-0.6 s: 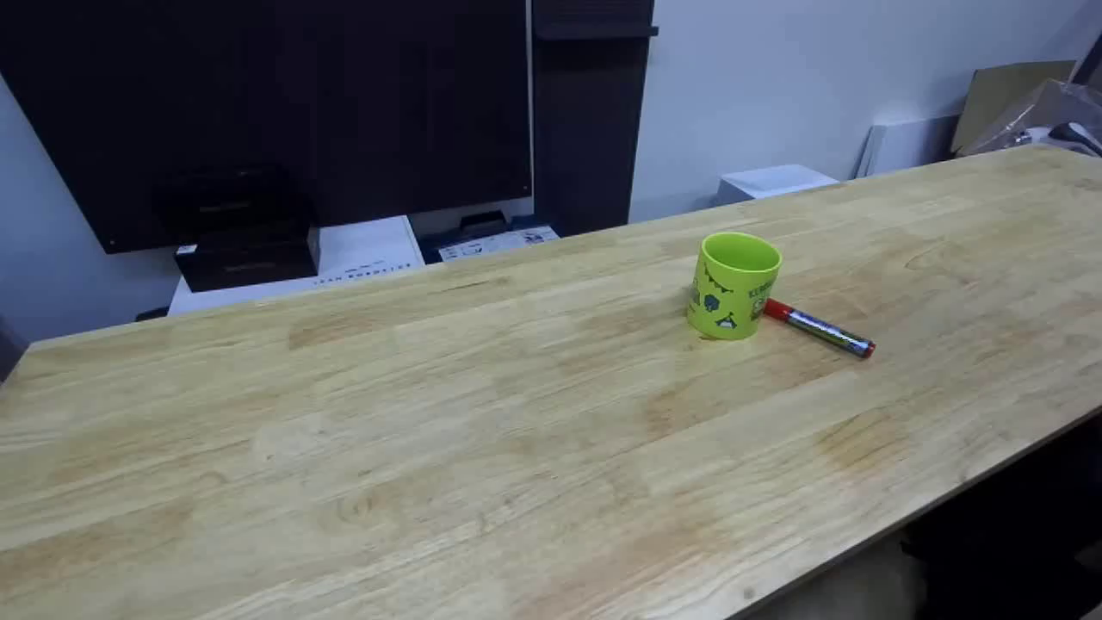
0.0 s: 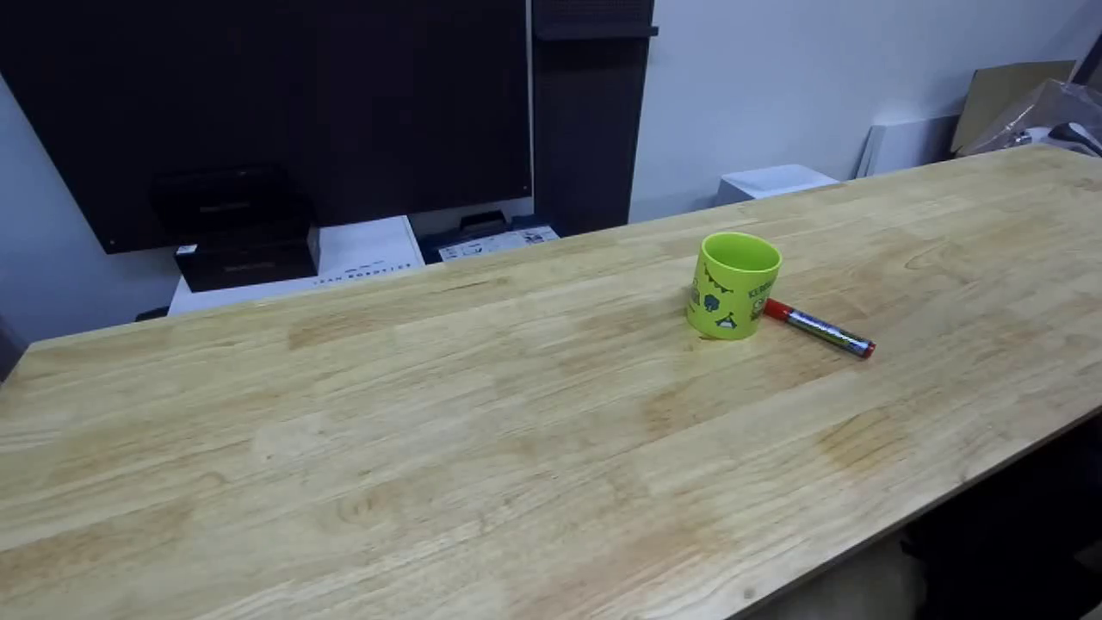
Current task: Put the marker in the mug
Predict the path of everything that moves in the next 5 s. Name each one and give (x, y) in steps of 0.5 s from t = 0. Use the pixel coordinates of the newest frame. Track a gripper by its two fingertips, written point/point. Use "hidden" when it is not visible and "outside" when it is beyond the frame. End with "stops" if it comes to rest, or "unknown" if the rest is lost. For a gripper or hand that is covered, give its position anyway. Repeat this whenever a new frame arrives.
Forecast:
gripper: outside outside (1031, 84)/(988, 95) (924, 192)/(902, 217) (926, 203)/(909, 231) (906, 252)/(900, 290) (872, 277)/(860, 316) (838, 285)/(806, 318) (850, 293)/(823, 329) (844, 305)/(818, 339) (826, 323)/(813, 338)

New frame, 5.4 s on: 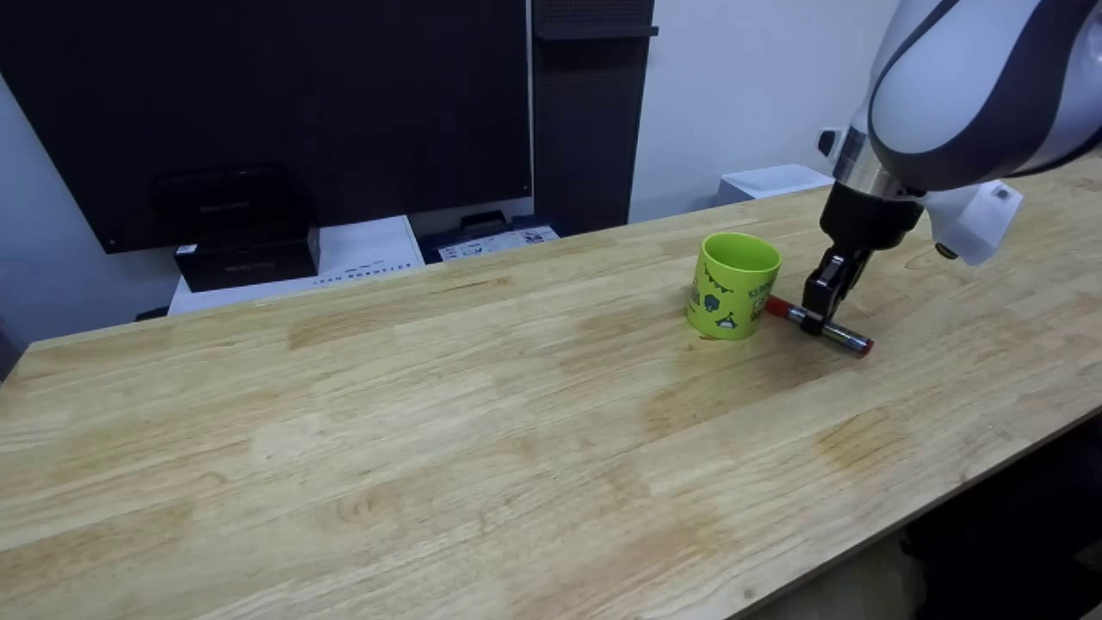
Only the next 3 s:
red-capped marker: (818, 324) (854, 295) (932, 217) (873, 182) (821, 220) (793, 244) (759, 268)
gripper: (818, 322)/(811, 330) (854, 294)/(847, 302) (926, 220)/(918, 226) (865, 186)/(858, 191) (822, 227)/(814, 230) (794, 249)/(785, 252) (776, 242)/(754, 251)

